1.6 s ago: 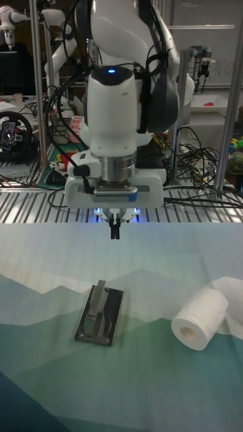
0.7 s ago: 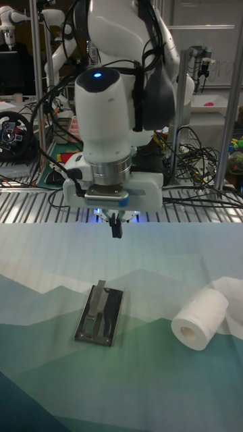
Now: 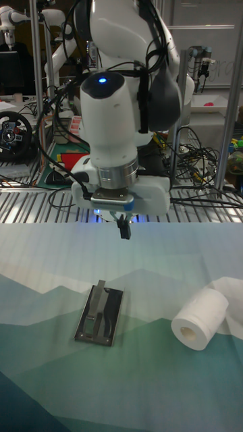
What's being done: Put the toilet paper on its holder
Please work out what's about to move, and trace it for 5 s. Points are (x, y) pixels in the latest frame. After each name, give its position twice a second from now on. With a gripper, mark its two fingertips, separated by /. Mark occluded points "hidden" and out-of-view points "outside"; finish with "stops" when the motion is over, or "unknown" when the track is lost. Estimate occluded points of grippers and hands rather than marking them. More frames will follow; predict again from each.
robot gripper: (123, 238)/(128, 239) (126, 241)/(131, 242) (129, 244)/(134, 245) (133, 247)/(137, 247) (137, 249)/(142, 250) (141, 252)/(146, 253) (151, 259)/(156, 260) (165, 268)/(170, 270) (174, 274)/(179, 276) (183, 279)/(187, 281) (186, 281)/(191, 283)

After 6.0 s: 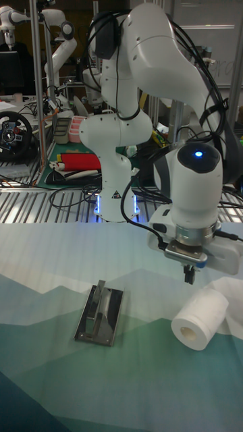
robot gripper: (186, 282)/(191, 284) (188, 283)/(193, 285) (190, 285)/(195, 287) (195, 289)/(200, 291) (203, 298)/(208, 300) (203, 299)/(208, 301) (203, 299)/(208, 302) (203, 301)/(208, 303) (203, 302)/(208, 304) (203, 303)/(209, 305) (198, 301)/(214, 308)

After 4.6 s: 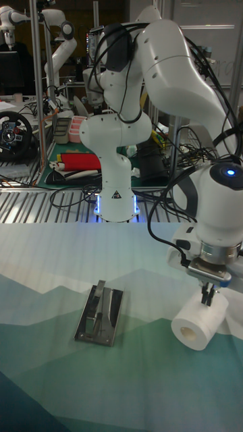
robot gripper: (203, 303)/(209, 306) (197, 301)/(215, 308) (191, 298)/(222, 311) (187, 298)/(226, 314) (187, 302)/(226, 319) (188, 306)/(226, 323) (187, 307)/(225, 324) (186, 308)/(224, 325) (186, 309)/(224, 327) (184, 311)/(222, 329) (184, 312)/(220, 330)

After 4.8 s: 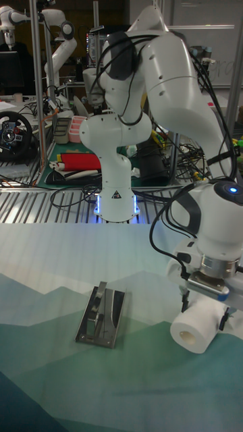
white toilet paper roll: (199, 322) (200, 322) (200, 322) (200, 323) (192, 310) (186, 300) (177, 288) (176, 287) (175, 287) (175, 285) (173, 279)
robot gripper: (183, 312)/(221, 330) (185, 313)/(219, 329) (186, 314)/(218, 328) (188, 314)/(216, 328) (180, 301)/(209, 314) (174, 291)/(202, 303) (164, 279)/(193, 290) (164, 279)/(192, 290) (163, 278)/(191, 290) (163, 276)/(190, 289) (161, 271)/(188, 283)

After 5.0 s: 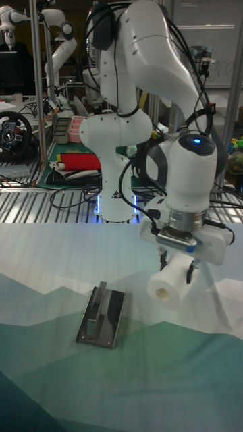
white toilet paper roll: (173, 279) (161, 272) (148, 265) (142, 264) (136, 264) (131, 265) (130, 264) (128, 264) (126, 265) (123, 265) (122, 265)
robot gripper: (161, 271)/(188, 283) (149, 265)/(175, 275) (137, 259)/(162, 268) (131, 258)/(156, 266) (125, 258)/(150, 266) (120, 258)/(145, 266) (119, 258)/(143, 266) (117, 258)/(142, 266) (114, 259)/(139, 266) (112, 259)/(137, 266) (110, 260)/(135, 266)

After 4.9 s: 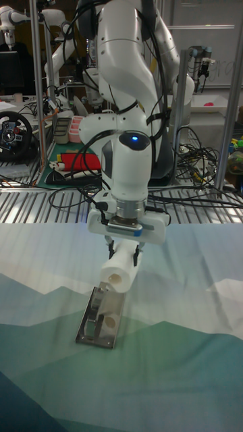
white toilet paper roll: (122, 265) (122, 266) (121, 264) (120, 262) (118, 262) (115, 264) (112, 266) (110, 270) (108, 276) (106, 282) (105, 288)
robot gripper: (110, 260)/(135, 266) (110, 260)/(135, 267) (110, 257)/(134, 265) (110, 255)/(133, 263) (107, 255)/(131, 264) (104, 257)/(128, 266) (101, 259)/(125, 267) (99, 263)/(123, 271) (97, 269)/(122, 276) (95, 276)/(121, 282) (93, 282)/(119, 287)

